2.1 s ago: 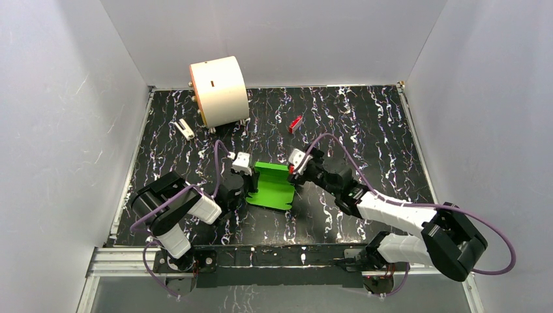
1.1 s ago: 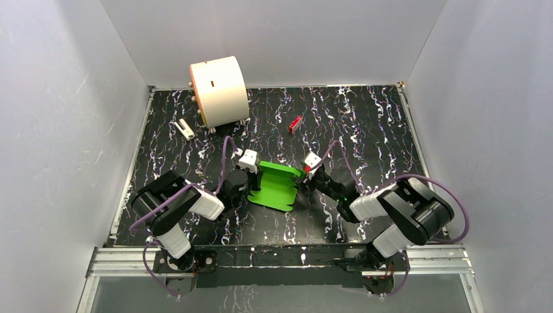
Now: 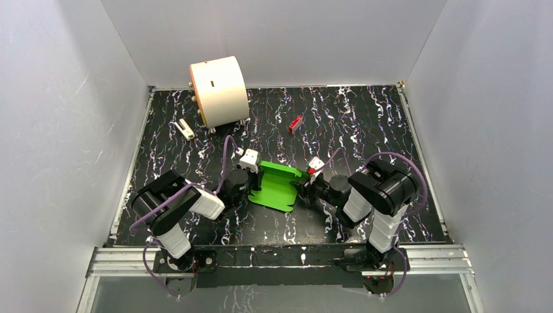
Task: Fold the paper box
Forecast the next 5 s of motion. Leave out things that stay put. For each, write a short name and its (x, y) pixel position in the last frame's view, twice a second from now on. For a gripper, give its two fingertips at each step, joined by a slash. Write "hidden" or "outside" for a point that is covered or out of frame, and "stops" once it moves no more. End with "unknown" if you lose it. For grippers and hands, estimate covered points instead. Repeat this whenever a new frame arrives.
robot's left gripper: (262, 170)/(264, 170) (262, 170)/(264, 170) (259, 166)/(262, 167) (256, 163)/(258, 163) (253, 163)/(255, 163) (254, 170)/(256, 170) (254, 171)/(256, 171) (247, 173)/(255, 174) (231, 173)/(252, 174) (228, 169)/(248, 164) (238, 169)/(255, 165)
robot's right gripper: (290, 180)/(298, 172) (291, 174)/(294, 170) (290, 175)/(290, 174) (287, 177)/(288, 177) (285, 177)/(288, 175) (283, 181)/(290, 174) (285, 182)/(297, 171) (285, 179)/(298, 167) (288, 169)/(303, 157) (292, 171)/(307, 162) (291, 176)/(304, 169)

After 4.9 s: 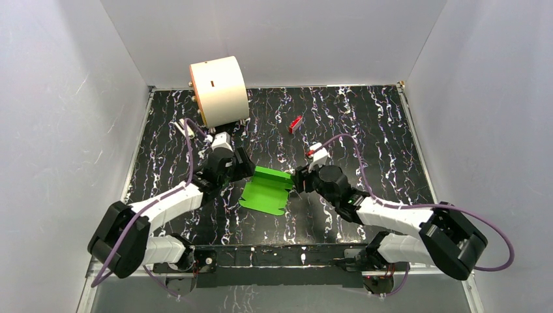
robot's left gripper: (237, 169)/(254, 164) (243, 169)/(258, 166) (249, 170)/(260, 167) (246, 171)/(261, 167) (245, 170)/(266, 168) (260, 185)/(281, 191) (264, 187)/(284, 194) (266, 182)/(287, 191) (272, 183)/(292, 192) (274, 185)/(285, 189) (272, 183)/(280, 185)
robot's right gripper: (291, 175)/(304, 169) (289, 176)/(300, 171) (284, 173)/(292, 168) (285, 172)/(292, 168) (288, 175)/(295, 170) (288, 180)/(295, 174) (290, 177)/(290, 177) (292, 180)/(292, 180) stops

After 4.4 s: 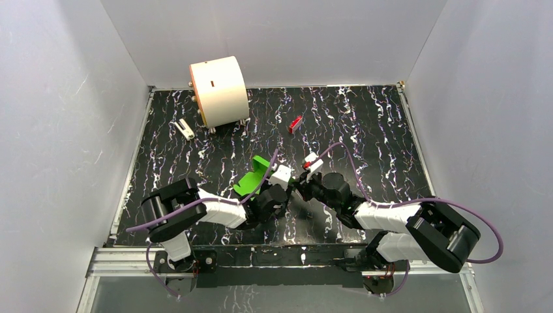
robot's left gripper: (273, 184)/(286, 190) (273, 183)/(281, 185) (273, 184)/(281, 186) (272, 182)/(279, 183) (272, 182)/(279, 182) (272, 181)/(279, 182) (266, 185)/(275, 186) (256, 184)/(268, 184) (249, 174)/(257, 170) (255, 168)/(258, 163) (259, 168)/(260, 165)
robot's right gripper: (292, 181)/(292, 181) (293, 183)/(293, 183) (293, 184)/(293, 183) (297, 177)/(301, 175) (287, 180)/(290, 177) (282, 182)/(285, 178) (279, 183)/(282, 178) (277, 183)/(280, 179) (280, 188)/(283, 183) stops

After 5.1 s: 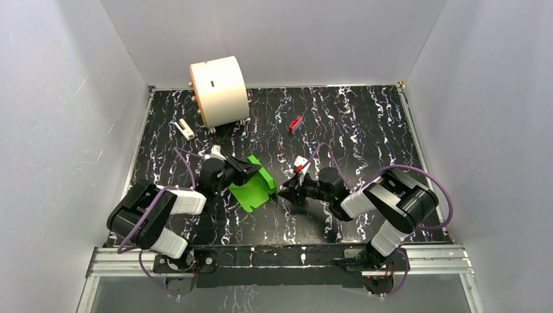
green paper box: (253, 184) (251, 184) (252, 186) (255, 187) (260, 191) (264, 193) (267, 193) (268, 197) (268, 201) stops
robot's left gripper: (260, 167)/(260, 165) (260, 166)/(260, 165) (262, 168)/(262, 167) (261, 169)/(262, 168) (264, 173)/(264, 172) (266, 177)/(266, 175) (264, 188)/(267, 180) (245, 167)/(258, 162) (252, 169)/(271, 167) (261, 175)/(278, 175) (263, 177)/(277, 176)
robot's right gripper: (277, 192)/(282, 184) (274, 193)/(279, 184) (269, 192)/(274, 185) (270, 187)/(276, 180) (273, 181)/(280, 175) (276, 176)/(280, 173) (277, 175)/(281, 172) (276, 178)/(279, 174) (272, 181)/(275, 177) (274, 180)/(277, 175) (277, 181)/(281, 176)

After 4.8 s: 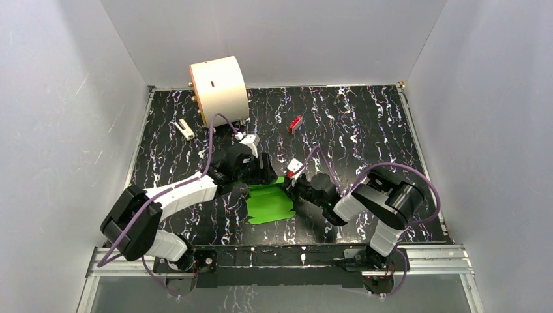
green paper box: (270, 201) (272, 201) (274, 202) (275, 202) (275, 202) (275, 202) (267, 207) (264, 208) (263, 208) (261, 208) (257, 208)
robot's left gripper: (262, 177)/(277, 176) (264, 177)/(277, 176) (263, 178)/(276, 177) (262, 178)/(276, 177) (262, 178)/(276, 177) (263, 178)/(276, 177) (263, 179)/(277, 178) (240, 176)/(259, 173) (225, 206)/(241, 201) (232, 200)/(243, 198) (235, 191)/(240, 191)
robot's right gripper: (277, 181)/(281, 176) (278, 183)/(283, 177) (280, 186)/(286, 178) (286, 190)/(294, 180) (305, 178)/(313, 172) (298, 190)/(306, 182) (286, 190)/(293, 181) stops

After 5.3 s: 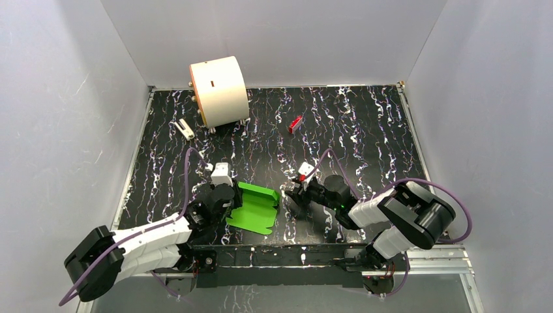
green paper box: (254, 208) (256, 205) (256, 204) (257, 204) (257, 203) (259, 201) (262, 198) (264, 195) stops
robot's left gripper: (236, 189)/(241, 189) (239, 187)/(242, 187) (240, 187)/(242, 187) (241, 187)/(243, 187) (241, 187)/(243, 187) (242, 187)/(244, 188) (241, 187)/(244, 187) (241, 187)/(244, 187) (245, 191)/(248, 191) (243, 183)/(254, 184) (245, 168)/(263, 167)
robot's right gripper: (284, 190)/(292, 179) (284, 199)/(290, 187) (282, 195)/(288, 185) (284, 193)/(288, 182) (281, 191)/(283, 181) (277, 192)/(278, 185) (273, 183)/(275, 178) (272, 176)/(273, 174) (274, 171)/(275, 170) (272, 173)/(273, 172) (271, 175)/(272, 174)

